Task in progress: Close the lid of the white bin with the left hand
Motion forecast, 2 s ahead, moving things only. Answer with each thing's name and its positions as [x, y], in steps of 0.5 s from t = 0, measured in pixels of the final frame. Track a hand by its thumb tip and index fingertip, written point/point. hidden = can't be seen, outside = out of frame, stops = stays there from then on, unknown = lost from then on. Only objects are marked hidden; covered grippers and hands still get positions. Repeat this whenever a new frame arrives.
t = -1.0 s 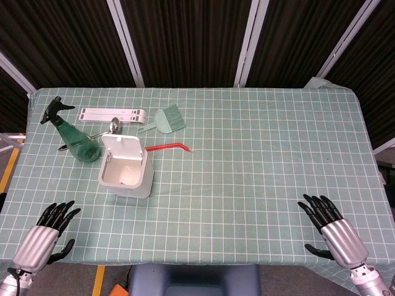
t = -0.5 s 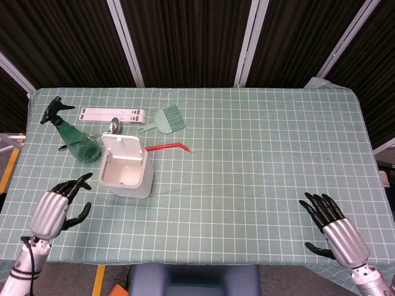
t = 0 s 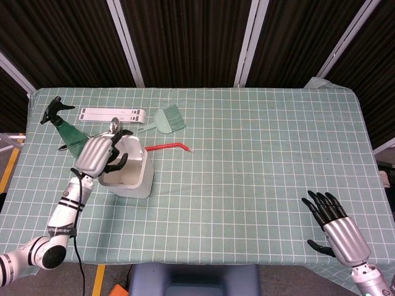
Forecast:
left robot hand: [126, 155]/[132, 133] [125, 154]/[131, 134] [114, 164]/[120, 149] [108, 189]/[115, 175] [109, 191]/[118, 174]

